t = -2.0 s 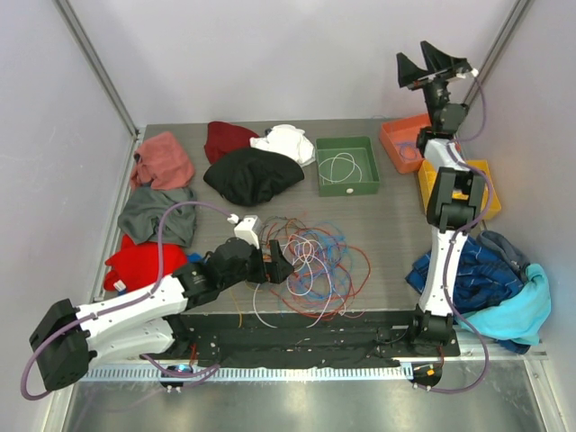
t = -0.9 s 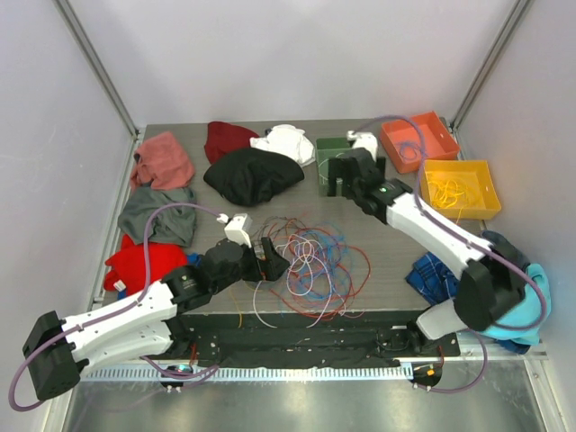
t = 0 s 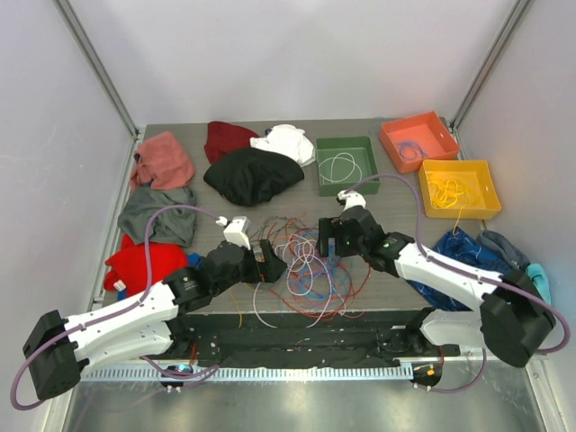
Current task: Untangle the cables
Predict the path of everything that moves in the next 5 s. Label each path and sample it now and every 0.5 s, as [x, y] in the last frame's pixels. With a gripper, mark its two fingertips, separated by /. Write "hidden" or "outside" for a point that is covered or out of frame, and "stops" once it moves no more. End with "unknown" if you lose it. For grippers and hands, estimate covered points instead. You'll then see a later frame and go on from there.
long blue cable: [324, 255] [327, 221] [328, 205] [325, 211] [324, 217] [324, 221] [320, 245] [315, 246] [312, 237] [317, 222] [327, 223]
robot's left gripper: [259, 262]/[285, 264] [258, 262]/[285, 263] [255, 238]/[280, 243] [262, 209]/[288, 219] [298, 210]/[318, 228] [320, 230]/[332, 245] [317, 233]/[318, 234] [300, 207]/[300, 207] [311, 183]/[312, 184] [326, 166]/[327, 167] [320, 163]/[320, 164]
robot's right gripper: [319, 245]/[346, 241] [330, 216]/[331, 216] [337, 180]/[337, 180] [328, 197]/[328, 197] [331, 206]/[331, 206] [330, 209]/[330, 209] [325, 213]/[346, 207] [334, 225]/[355, 218] [318, 254]/[334, 243] [317, 250]/[336, 240] [326, 231]/[327, 231]

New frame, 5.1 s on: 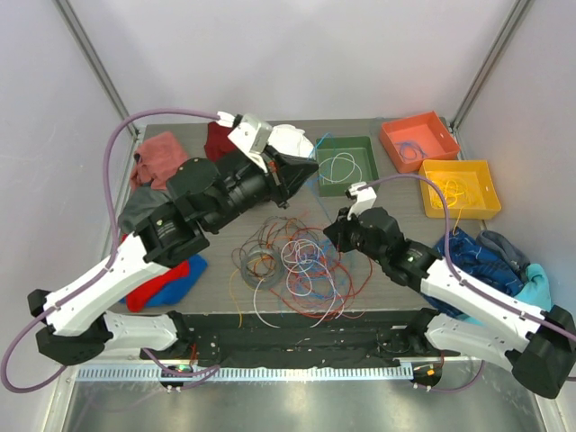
long blue cable: [328, 223] [352, 170] [368, 173] [347, 181] [357, 192] [360, 204] [351, 193] [358, 214] [392, 186] [386, 167] [329, 146]
robot's left gripper: [317, 163]/[318, 163] [257, 170]/[278, 182] [254, 192]/[284, 210] [269, 191]/[296, 212] [295, 201]/[320, 223] [317, 206]/[337, 229] [336, 205]/[355, 227] [340, 218]/[341, 218] [289, 248]/[290, 248] [278, 260]/[279, 260] [266, 261]/[282, 261]
robot's right gripper: [327, 230]/[328, 230] [366, 139]/[367, 139] [361, 122]/[361, 122] [360, 136]/[360, 136] [356, 139]/[356, 139] [356, 141]/[356, 141] [351, 147]/[351, 147] [360, 147]/[361, 147] [397, 108]/[397, 108] [403, 91]/[404, 91] [350, 86]/[350, 86]

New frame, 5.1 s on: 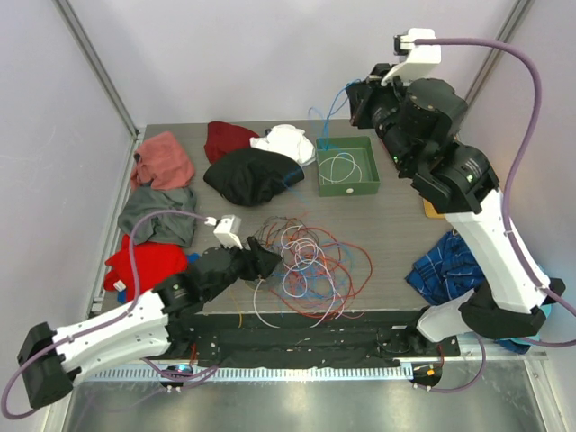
long blue cable: [317, 142] [358, 164] [364, 195] [360, 194] [362, 220] [368, 208] [380, 206] [412, 216] [372, 149] [352, 114] [432, 81]
robot's left gripper: [264, 254]/[280, 255] [242, 224]/[261, 225] [264, 191]/[295, 196] [284, 167]/[313, 177] [311, 174]/[336, 185] [325, 169]/[353, 171] [305, 180]/[335, 178] [287, 202]/[316, 200] [250, 191]/[279, 188] [222, 230]/[247, 228] [230, 239]/[258, 238]
robot's right gripper: [351, 86]/[352, 86] [365, 102]/[366, 102] [364, 131]/[364, 131] [364, 143]/[364, 143] [356, 148]/[356, 147] [354, 146]/[354, 146] [372, 121]/[372, 121] [410, 97]/[411, 97] [382, 62]/[383, 62] [395, 36]/[395, 36] outside

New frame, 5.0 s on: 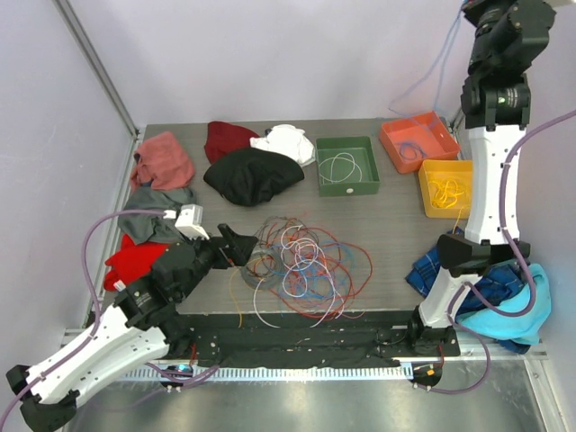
long blue cable: [432, 81] [441, 77] [436, 69] [448, 61] [448, 64] [443, 70] [433, 80] [426, 100] [418, 130] [416, 138] [413, 143]
robot's left gripper: [229, 238]/[257, 237] [240, 242]/[268, 241] [249, 243]/[276, 242] [251, 243]/[279, 242] [252, 242]/[279, 241] [253, 244]/[281, 243] [254, 245]/[282, 244] [255, 246]/[282, 245] [257, 247]/[284, 247] [258, 248]/[285, 248] [259, 252]/[287, 252]
robot's right gripper: outside outside outside outside outside outside [465, 14]/[465, 15] [457, 23]/[457, 23] [439, 82]/[439, 82] [442, 103]/[443, 103] [430, 116]/[430, 116]

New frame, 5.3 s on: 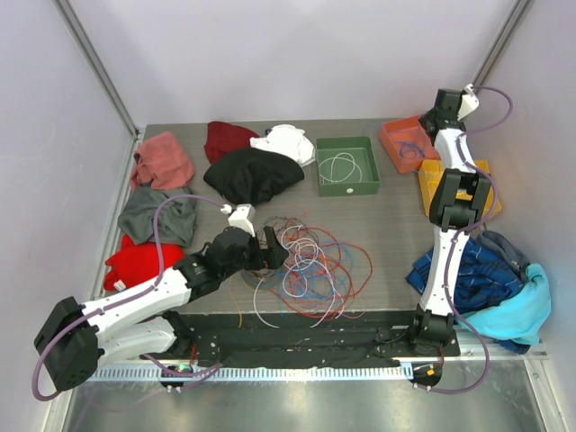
short blue cable: [329, 269] [329, 269] [329, 269] [329, 269] [329, 269] [329, 269] [329, 269] [329, 269] [329, 269] [349, 210] [365, 146]
robot's right gripper: [424, 121]/[429, 127] [419, 131]/[433, 143] [444, 109]/[459, 125] [413, 159]/[426, 175] [419, 166]/[426, 185] [352, 172]/[365, 182] [342, 234]/[358, 238] [348, 257]/[362, 259] [350, 258]/[354, 259] [360, 189]/[360, 189] [404, 120]/[404, 120]

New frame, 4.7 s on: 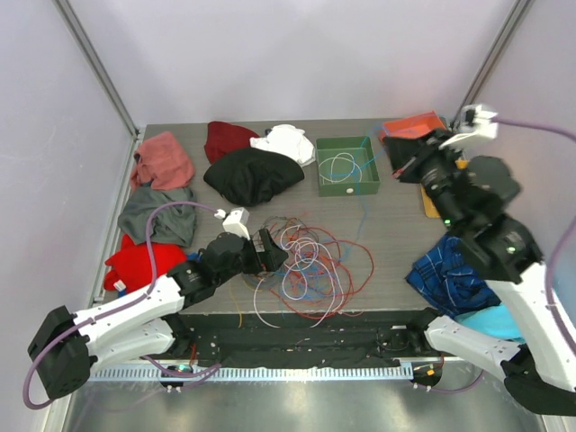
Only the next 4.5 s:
short blue cable: [361, 175] [367, 128] [371, 133] [407, 67] [422, 87] [430, 84] [435, 78] [428, 94] [411, 126] [405, 139]
robot's left gripper: [260, 255]/[286, 253] [262, 252]/[288, 250] [263, 251]/[287, 250] [257, 254]/[280, 254] [248, 254]/[273, 254] stops
robot's right gripper: [386, 138]/[386, 138] [396, 106]/[396, 106] [410, 89]/[410, 89] [434, 40]/[434, 40] [452, 49]/[452, 49] [463, 50]/[463, 50] [486, 32]/[486, 32] [467, 79]/[467, 79] [435, 119]/[435, 119] [417, 132]/[429, 142]

